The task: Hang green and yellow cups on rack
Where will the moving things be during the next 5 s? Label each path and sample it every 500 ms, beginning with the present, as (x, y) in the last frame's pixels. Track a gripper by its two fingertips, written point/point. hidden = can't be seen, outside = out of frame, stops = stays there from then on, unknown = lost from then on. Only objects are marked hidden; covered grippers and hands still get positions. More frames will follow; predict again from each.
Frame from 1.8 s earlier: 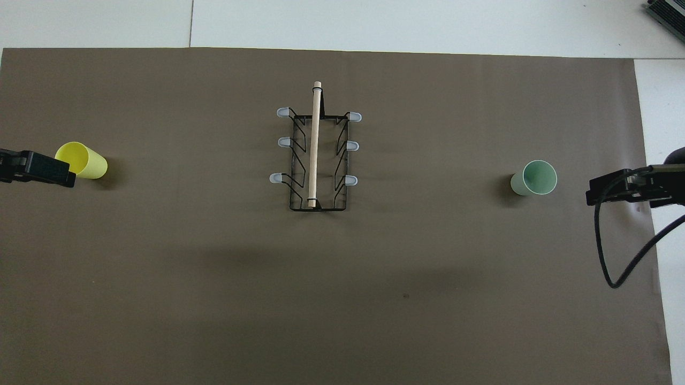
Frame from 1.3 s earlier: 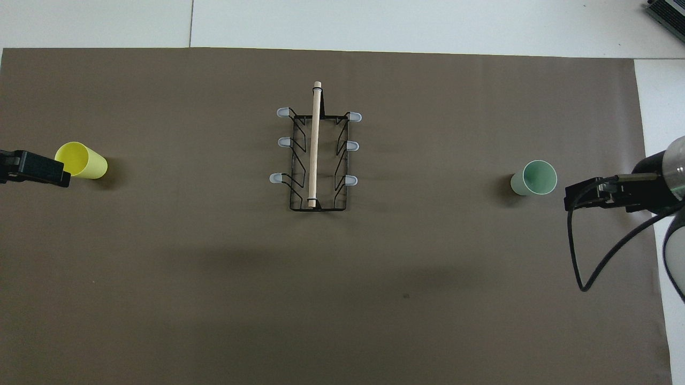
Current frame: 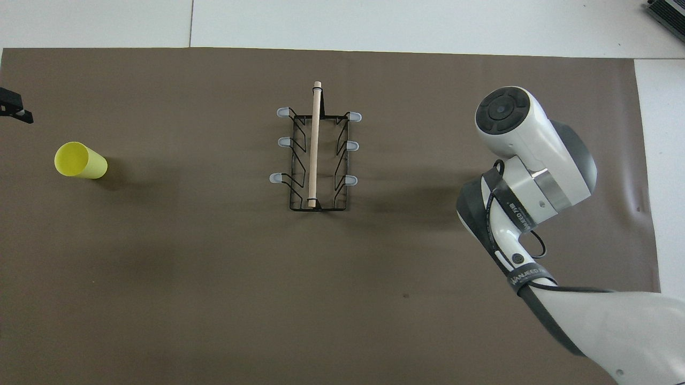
pale green cup: hidden hidden (534, 179) (534, 179) (538, 180) (542, 181) (542, 179) (528, 172) (484, 155) (440, 138) (409, 131)
robot's left gripper: (24, 113)/outside (25, 109)/(1, 146) (28, 126)/(22, 165) (46, 135)/(47, 174) (48, 143)/(51, 181) (28, 149)/(40, 186) (24, 147)/(38, 182) (54, 150)/(71, 183) (67, 154)/(86, 186) (71, 148)/(94, 178) (82, 145)/(103, 172)
robot's right gripper: (549, 149)/(531, 187) (521, 152)/(520, 190) (514, 161)/(520, 198) (521, 167)/(529, 203) (533, 162)/(541, 198) (538, 167)/(540, 193) (538, 165)/(532, 191) (524, 166)/(511, 192) (484, 156)/(467, 181) (441, 129)/(421, 151) (410, 123)/(391, 144)

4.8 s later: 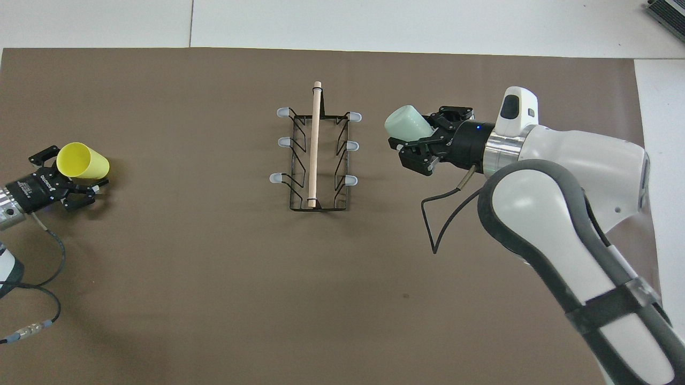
yellow cup: (82, 161) (84, 161) (63, 153) (41, 144) (67, 139) (102, 137) (137, 142) (161, 145) (170, 143) hidden (172, 155)
pale green cup: (410, 126) (407, 141) (385, 155) (363, 169) (356, 175) (355, 173) (356, 169) (352, 174) (351, 179) (351, 183) (350, 186)
robot's left gripper: (78, 144)/(101, 173) (88, 146)/(104, 166) (66, 130)/(85, 152) (46, 125)/(64, 152) (77, 117)/(87, 148) (106, 119)/(107, 152) (133, 123)/(126, 155) (146, 121)/(138, 152) (154, 118)/(145, 150) (156, 123)/(149, 157) (160, 132)/(152, 167)
robot's right gripper: (413, 121)/(393, 142) (405, 132)/(386, 153) (376, 147)/(357, 170) (362, 156)/(344, 178) (353, 162)/(336, 185) (354, 157)/(336, 181) (355, 152)/(337, 176) (350, 161)/(332, 184) (350, 164)/(333, 186) (358, 159)/(334, 191) (416, 131)/(388, 165)

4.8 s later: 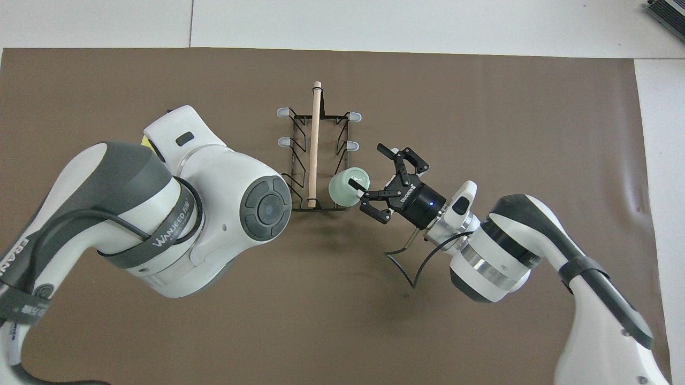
yellow cup: (162, 148) (185, 163) (224, 171) (243, 182) (254, 183) (261, 176) (261, 168) (263, 171) (269, 177) (279, 179) (283, 182)
robot's left gripper: (158, 126)/(150, 161) (177, 138)/(164, 173) (219, 146)/(201, 176) (245, 160)/(224, 187) (260, 155)/(236, 180) (262, 149)/(238, 172) (264, 143)/(239, 166) (266, 146)/(241, 168) (273, 153)/(249, 174) (284, 155)/(248, 185) (280, 160)/(245, 193)
robot's right gripper: (381, 146)/(354, 178) (458, 125)/(432, 163) (523, 125)/(506, 167) (550, 123)/(540, 167) (566, 124)/(548, 166) (585, 137)/(551, 172) (574, 163)/(527, 183) (603, 182)/(548, 187) (637, 204)/(578, 206) (643, 200)/(584, 201) (640, 199)/(583, 199)

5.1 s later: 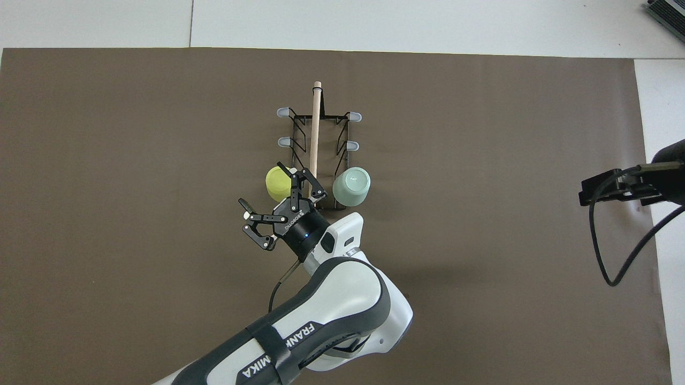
robot's left gripper: (276, 162)/(242, 195) (239, 139)/(203, 177) (186, 105)/(152, 145) (118, 108)/(83, 144) (82, 105)/(48, 141) (65, 78)/(31, 117) (54, 78)/outside (45, 121)/outside (54, 162)/outside (57, 174)/outside (51, 175)/outside

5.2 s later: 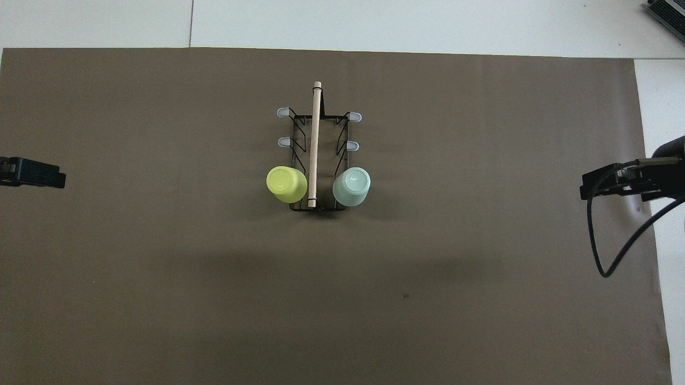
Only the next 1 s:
robot's left gripper: (54, 178)/outside (56, 170)/outside (60, 163)/outside

